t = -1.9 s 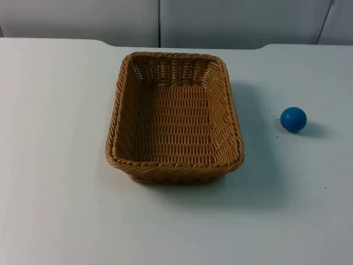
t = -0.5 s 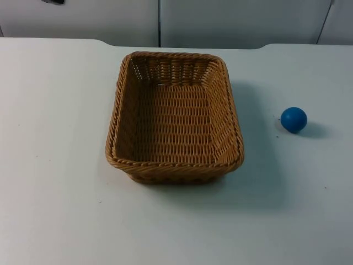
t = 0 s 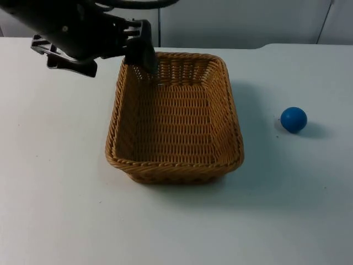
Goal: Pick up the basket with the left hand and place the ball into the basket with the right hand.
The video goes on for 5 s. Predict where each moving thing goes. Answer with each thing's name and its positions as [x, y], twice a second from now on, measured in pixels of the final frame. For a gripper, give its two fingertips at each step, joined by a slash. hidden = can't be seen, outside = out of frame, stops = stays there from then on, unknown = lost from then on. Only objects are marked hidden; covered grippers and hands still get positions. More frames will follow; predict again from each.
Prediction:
brown wicker basket: [175, 117] [175, 117] [173, 117] [172, 115] [181, 108] [186, 79] [200, 54] [189, 49] [189, 48] [190, 44] [188, 43]
robot's left gripper: [102, 73]/[151, 71] [110, 101]/[155, 99] [103, 130]/[149, 129] [120, 129]/[130, 127] [134, 126]/[140, 124] [133, 87]/[140, 85] [144, 63]/[152, 60] [136, 60]/[143, 57] [136, 60]/[143, 57] [136, 56]/[143, 52] [133, 56]/[140, 53]
robot's right gripper: outside outside outside outside outside outside outside outside outside [302, 60]/[351, 63] [277, 101]/[321, 103]

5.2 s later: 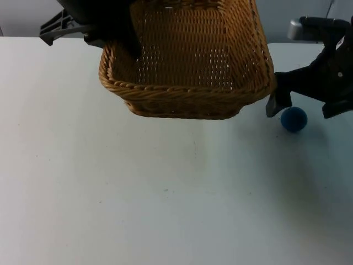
brown wicker basket: [186, 44] [185, 44] [185, 44] [185, 44] [185, 43] [183, 40] [185, 35] [189, 30] stops
blue ball: [293, 120] [293, 120] [293, 120] [294, 120] [300, 106] [329, 40] [346, 1] hidden hidden [214, 13] [203, 44]
robot's left gripper: [133, 55]/[140, 52] [133, 55]/[139, 52] [132, 55]/[139, 52] [132, 55]/[139, 52] [132, 54]/[139, 52] [132, 51]/[139, 48] [135, 46]/[142, 43] [138, 42]/[145, 39] [138, 43]/[145, 40] [135, 42]/[141, 39] [127, 40]/[134, 37]
robot's right gripper: [275, 113]/[319, 115] [269, 110]/[311, 111] [268, 117]/[308, 117] [274, 127]/[300, 126] [280, 125]/[301, 125] [313, 38]/[337, 39] outside outside outside [187, 12]/[225, 0] [167, 13]/[210, 0]

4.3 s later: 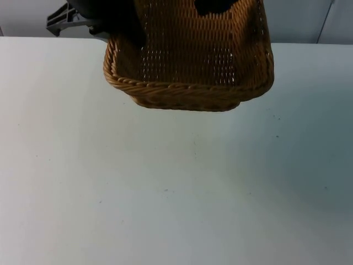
brown wicker basket: [189, 30] [187, 29] [185, 29] [185, 31] [185, 35] [185, 40] [185, 39] [186, 38] [182, 76] [178, 114] [172, 112]
blue ball: [218, 1] [207, 32] [196, 62] [192, 76] [191, 79] [190, 82] [191, 82] [191, 82] [187, 117] [183, 151] [178, 149]
robot's left gripper: [138, 43]/[145, 40] [125, 39]/[132, 37] [134, 38]/[140, 35] [135, 50]/[141, 46] [135, 52]/[142, 49] [135, 53]/[142, 50] [135, 53]/[142, 50] [137, 53]/[144, 51] [141, 115]/[147, 114] [137, 123]/[143, 121] [131, 122]/[137, 120]
robot's right gripper: [201, 6]/outside [173, 13]/[216, 1] [171, 3]/outside outside outside outside outside stops

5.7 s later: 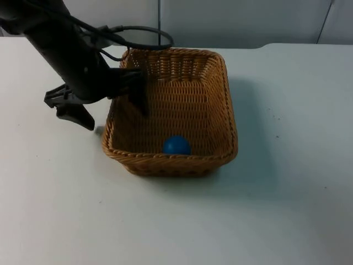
robot's left gripper: [100, 126]/[144, 116] [76, 66]/[128, 54] [3, 11]/[67, 13] outside outside stops

